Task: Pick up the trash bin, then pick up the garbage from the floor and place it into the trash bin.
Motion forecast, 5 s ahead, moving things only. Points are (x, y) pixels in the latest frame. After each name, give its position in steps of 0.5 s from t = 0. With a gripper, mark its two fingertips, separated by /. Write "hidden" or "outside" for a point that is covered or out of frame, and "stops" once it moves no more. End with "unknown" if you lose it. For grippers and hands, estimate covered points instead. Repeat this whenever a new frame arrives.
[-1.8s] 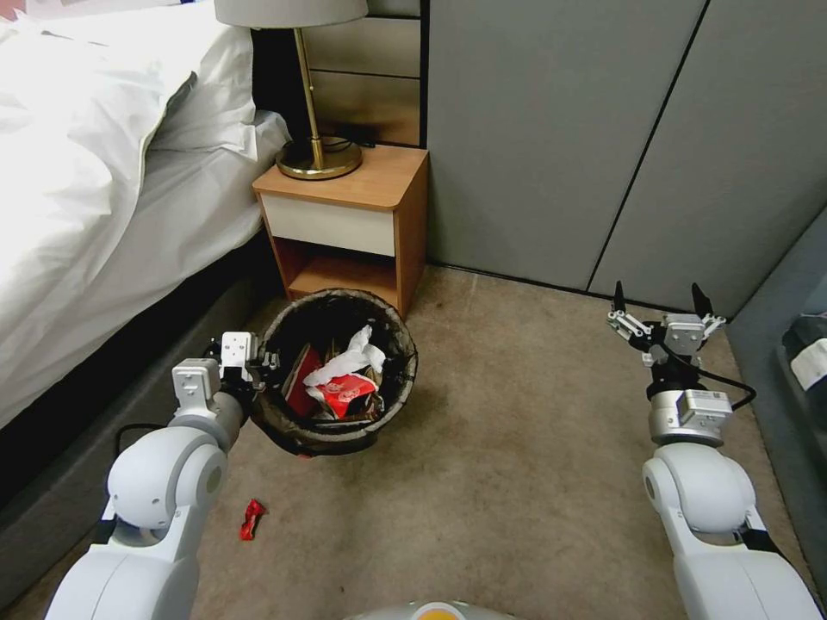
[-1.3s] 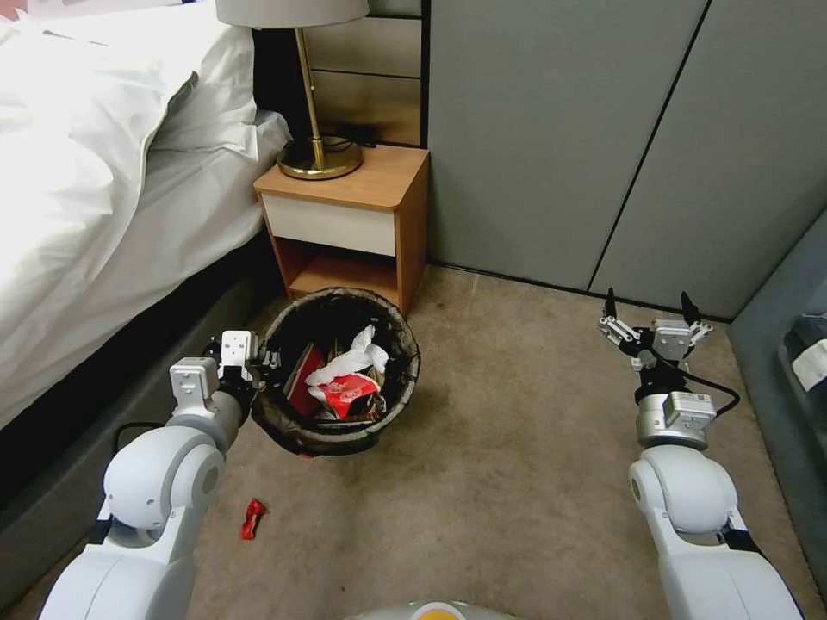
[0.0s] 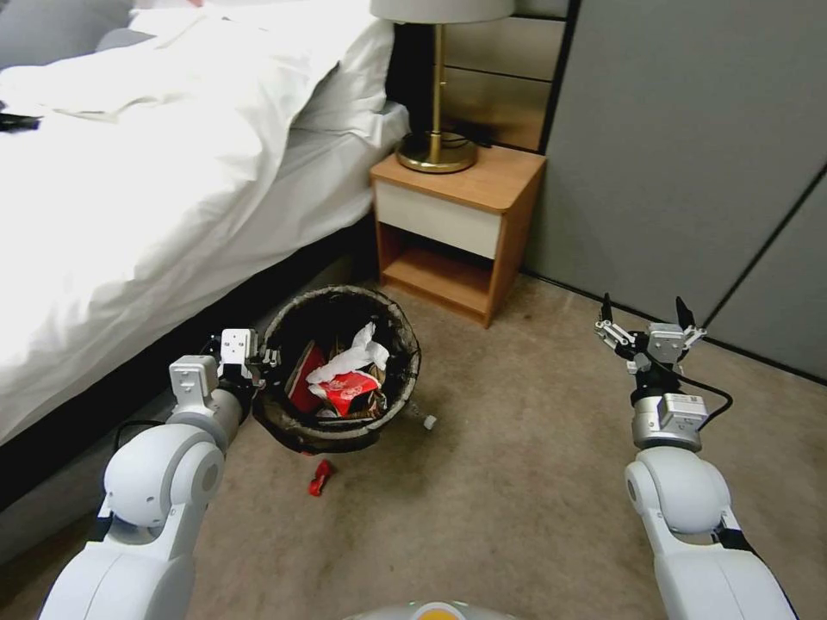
clear plastic bottle with green label: (407, 406) (442, 406) (479, 410) (516, 419) (532, 423) stops
small red wrapper: (320, 478) (353, 466) (385, 459) (417, 455) (431, 454) stops
robot's right gripper: (678, 299)/(608, 295) (676, 299)/(606, 296) (671, 301)/(602, 298) (670, 301)/(601, 298) (672, 306)/(602, 302) (633, 281)/(572, 285) (529, 320)/(486, 323) (514, 361)/(473, 366) (533, 383)/(492, 389) (540, 405)/(499, 410) (550, 413)/(512, 418)

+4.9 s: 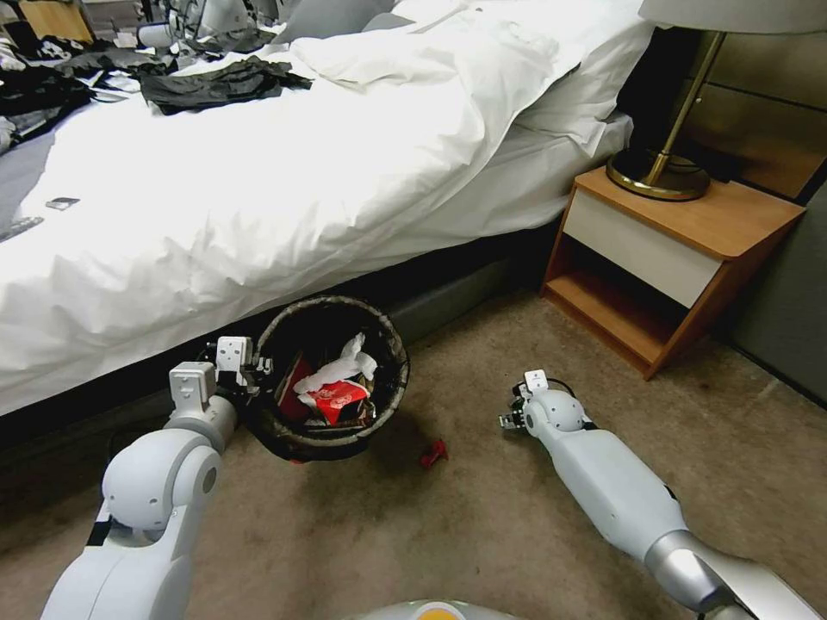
black lined trash bin: (327, 378) (331, 375) (328, 372) (333, 371) (341, 365) (350, 355) (356, 347) (356, 346) (353, 345) (349, 344) (346, 346)
clear plastic bottle with green label: (534, 424) (538, 424) (554, 386) (525, 254) (463, 218) (386, 263) (326, 301) (334, 307) (339, 323) (341, 346) (340, 354)
robot's left gripper: (268, 345)/(268, 345) (271, 342)/(271, 342) (270, 342)/(270, 342) (270, 338)/(271, 338) (283, 326)/(283, 327) (291, 308)/(291, 308) (289, 308)/(289, 308) (289, 310)/(290, 310) (286, 309)/(286, 309) stops
robot's right gripper: (546, 412)/(506, 418) (549, 415)/(527, 418) (546, 396)/(538, 397) (555, 250)/(544, 251) (380, 165)/(366, 167) (307, 280)/(293, 286) (330, 302)/(318, 308) (343, 287)/(311, 299) (362, 268)/(300, 287) (426, 190)/(363, 200) (709, 167)/(628, 173)

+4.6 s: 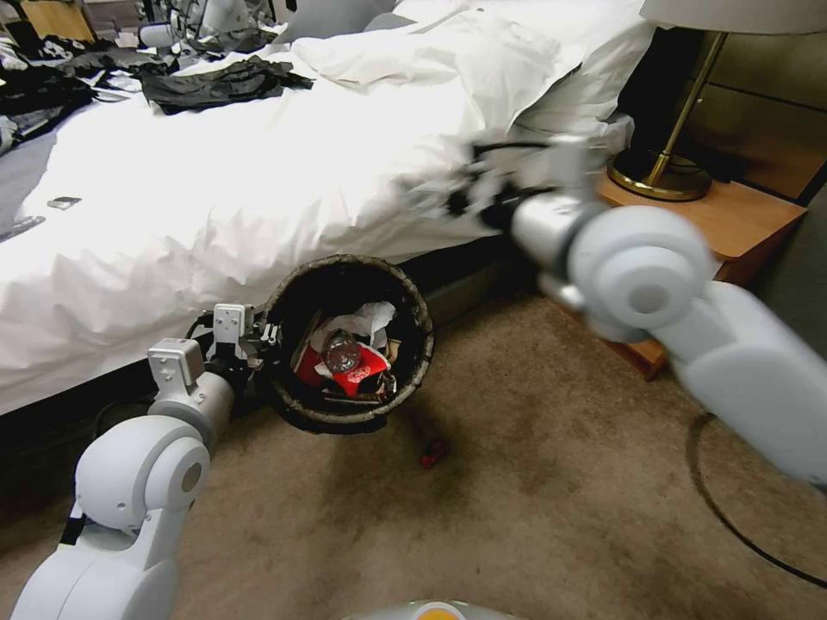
robot's right gripper: (465, 167)/(401, 176) (734, 213)/(651, 216) (667, 316)/(599, 315) (550, 357)/(502, 362) (507, 393)/(464, 398) (480, 413)/(438, 419) (474, 430)/(433, 437) (466, 439)/(425, 447) (460, 449)/(419, 458) stops

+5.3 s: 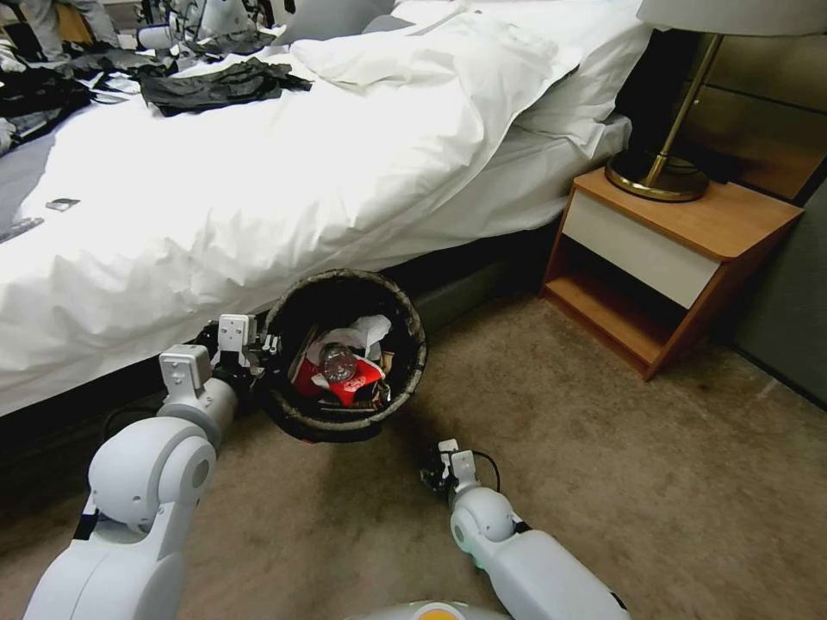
robot's right gripper: (454, 460)/(425, 467) (451, 472)/(438, 476) (447, 473)/(447, 473) (456, 467)/(439, 471) (471, 460)/(430, 471) (464, 476)/(423, 495) (454, 482)/(415, 505) (468, 479)/(431, 505) (467, 475)/(430, 501) (456, 472)/(424, 494) (442, 482)/(426, 493)

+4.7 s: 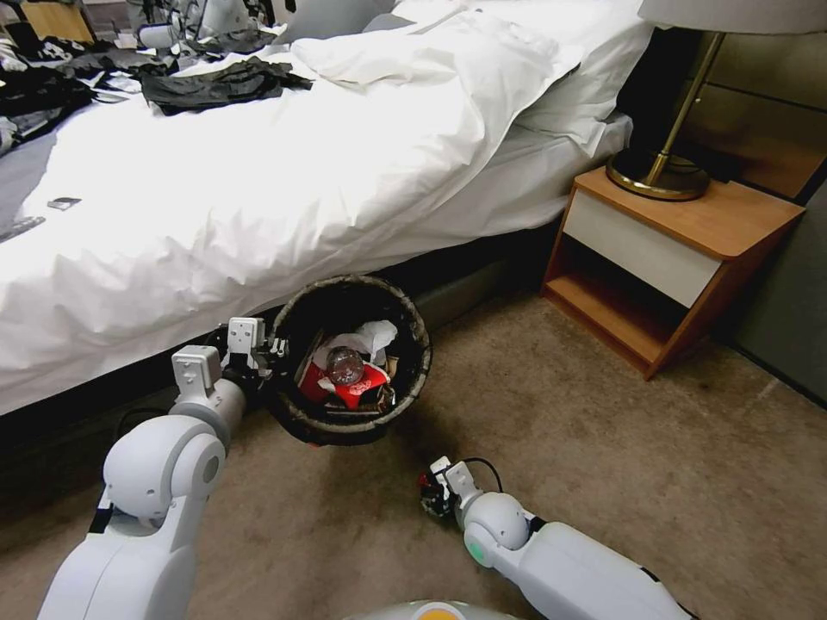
small red wrapper: (429, 482) (436, 478) (444, 473) (461, 445) (519, 316) (455, 215) (380, 239) (362, 293) (352, 317) (336, 340) hidden
robot's right gripper: (451, 475)/(426, 493) (439, 483)/(429, 490) (440, 485)/(440, 485) (461, 454)/(461, 454) (523, 324)/(523, 324) (462, 207)/(461, 207) (368, 246)/(368, 246) (365, 308)/(365, 308) (344, 318)/(344, 318) (341, 317)/(326, 320) (364, 310)/(319, 318)

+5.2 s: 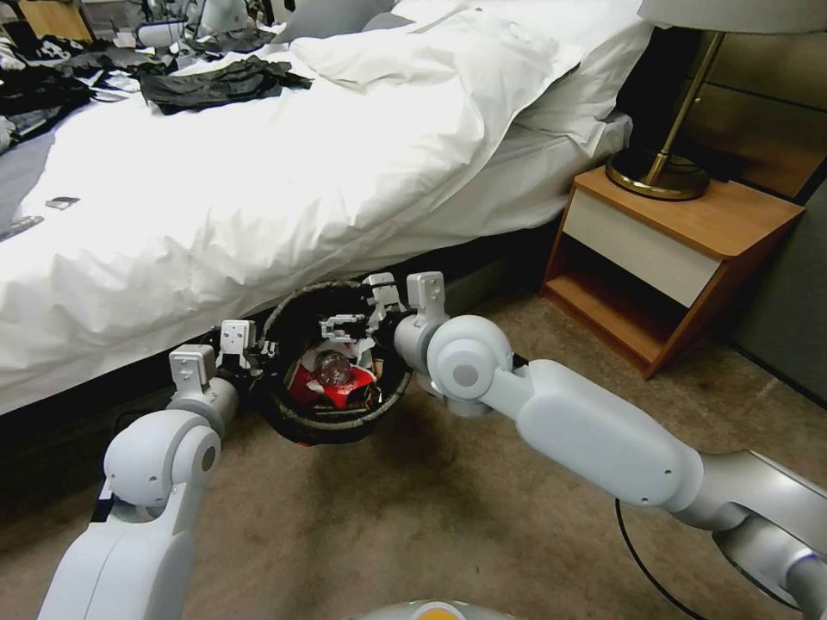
robot's right gripper: (370, 308)/(318, 318) (463, 219)/(408, 222) (682, 203)/(608, 206) (705, 286)/(629, 284) (709, 299)/(634, 292) (711, 305)/(637, 296) (712, 306)/(638, 298) (709, 310)/(636, 301) (705, 311)/(633, 302) (700, 312)/(628, 303) (699, 315)/(628, 307)

